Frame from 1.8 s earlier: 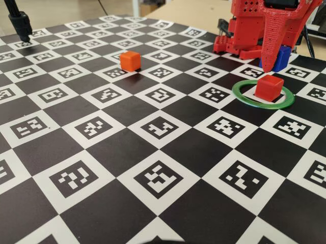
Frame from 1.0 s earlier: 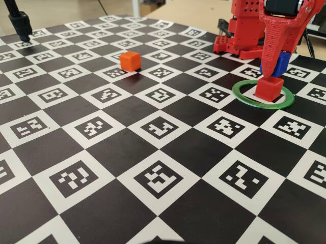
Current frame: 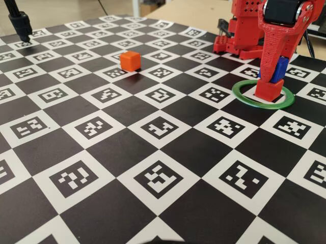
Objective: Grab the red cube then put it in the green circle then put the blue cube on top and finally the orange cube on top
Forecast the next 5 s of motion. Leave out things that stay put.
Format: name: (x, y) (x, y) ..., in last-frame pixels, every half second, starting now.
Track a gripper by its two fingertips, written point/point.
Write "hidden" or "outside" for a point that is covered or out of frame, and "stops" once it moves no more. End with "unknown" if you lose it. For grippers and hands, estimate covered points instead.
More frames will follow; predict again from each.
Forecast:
red robot gripper: (265, 82)/(279, 69) (267, 83)/(280, 70) (269, 84)/(282, 71) (266, 85)/(282, 71) (263, 86)/(282, 70) (258, 84)/(281, 68) (261, 68)/(281, 54) outside outside (117, 16)/(145, 8) (114, 33)/(142, 25)

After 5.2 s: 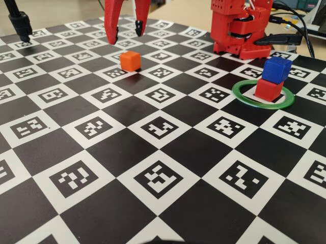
orange cube: (130, 62) (130, 62) (130, 62) (130, 62) (131, 62) (131, 62) (131, 62) (132, 57) (139, 35) (145, 13) (168, 0)
red robot gripper: (113, 44)/(140, 36) (114, 59)/(140, 51) (114, 64)/(141, 57) (114, 69)/(141, 61) (116, 73)/(142, 64) (119, 74)/(142, 64) (122, 73)/(140, 63) (126, 67)/(140, 58) (131, 46)/(146, 36) (136, 25)/(153, 14) (155, 2)/(173, 0)

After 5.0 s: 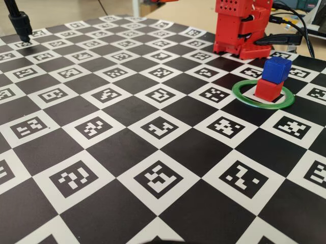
orange cube: (168, 0) hidden (275, 1) (278, 13) (279, 28) (282, 34) (283, 40) (283, 44) (284, 44) stops
red robot gripper: (155, 2)/(173, 0) outside (262, 11)/(283, 0) (264, 27)/(285, 15) (266, 43)/(285, 30) (270, 48)/(288, 35) (273, 54)/(289, 41) (275, 57)/(288, 44) (277, 58)/(288, 45) stops

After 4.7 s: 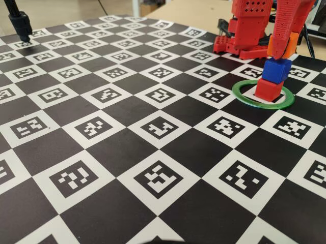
red robot gripper: (277, 59)/(287, 46) (278, 61)/(289, 48) (276, 63)/(288, 50) (274, 64)/(287, 50) (274, 64)/(287, 51) (273, 65)/(287, 51) (265, 66)/(287, 51) (265, 48)/(284, 39) (248, 35)/(261, 30) (218, 27)/(224, 24) (188, 20)/(187, 18)

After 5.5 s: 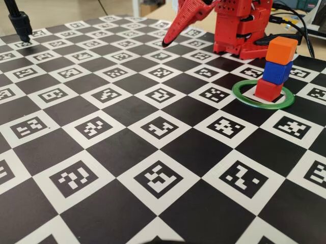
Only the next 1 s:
red robot gripper: (165, 47)/(163, 45) (178, 54)/(175, 52) (196, 64)/(192, 63)

